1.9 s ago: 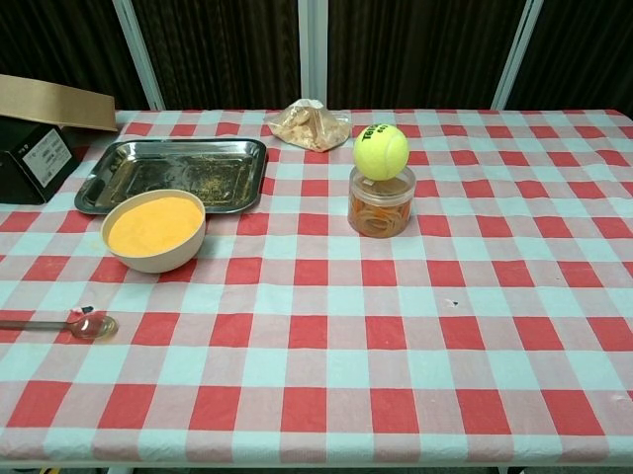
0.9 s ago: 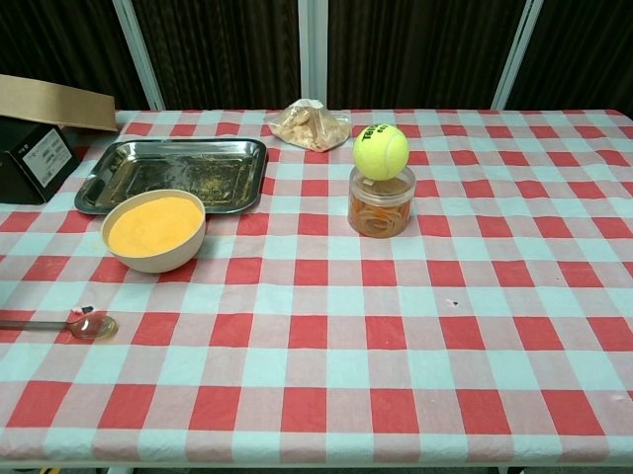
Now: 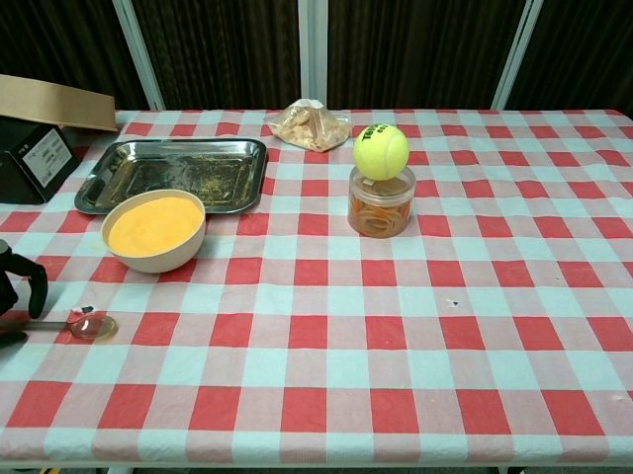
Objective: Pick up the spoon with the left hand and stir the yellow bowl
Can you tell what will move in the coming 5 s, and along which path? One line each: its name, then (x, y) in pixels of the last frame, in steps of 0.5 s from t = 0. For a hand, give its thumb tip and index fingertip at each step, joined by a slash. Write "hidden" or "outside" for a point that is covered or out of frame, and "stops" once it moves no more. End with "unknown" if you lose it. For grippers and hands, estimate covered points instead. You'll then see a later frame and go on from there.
metal spoon: (56, 325) (56, 327) (43, 273) (73, 206) (121, 214) (125, 215) (125, 216) (123, 216) (123, 202) (126, 187) (133, 197)
left robot hand: (25, 336)/(35, 315) (33, 333)/(42, 318) (16, 275)/(24, 261) (44, 205)/(52, 192) (92, 209)/(103, 198) (97, 207)/(116, 189) (97, 216)/(113, 200) (98, 216)/(108, 205) (96, 196)/(104, 187) (95, 169)/(104, 161) (104, 182)/(115, 173)

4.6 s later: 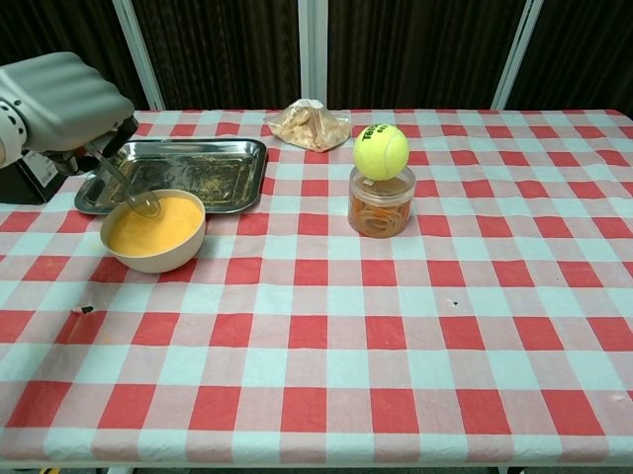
metal spoon: (127, 185) (135, 200) (139, 207) (132, 195) (128, 190) (140, 206) (141, 211) (134, 198) (136, 205) (133, 197) (130, 188)
left robot hand: (95, 164)/(105, 156) (106, 187)/(118, 177) (114, 197)/(126, 187) (105, 182)/(116, 173) (95, 175)/(107, 165) (110, 194)/(124, 183) (117, 201)/(128, 191) (108, 187)/(117, 179) (109, 192)/(118, 183) (104, 181)/(115, 171) (101, 172)/(114, 161)

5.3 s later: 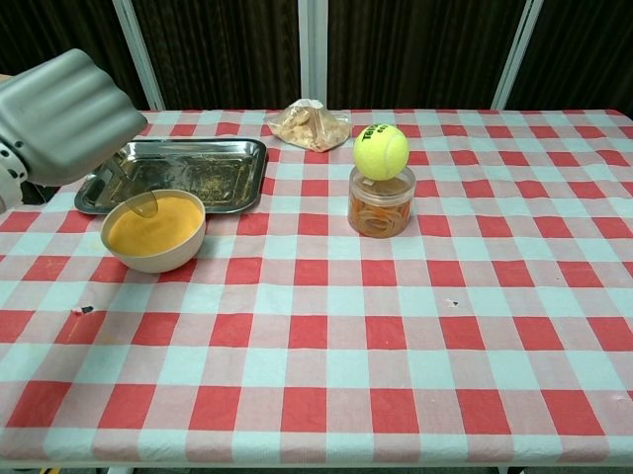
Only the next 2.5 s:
metal spoon: (128, 183) (135, 180) (163, 152) (152, 161) (132, 193) (132, 193)
left robot hand: (101, 168)/(114, 157) (103, 161)/(117, 149) (133, 144)/(139, 132) (134, 144)/(142, 128) (102, 139)/(102, 117) (56, 121)/(39, 101)

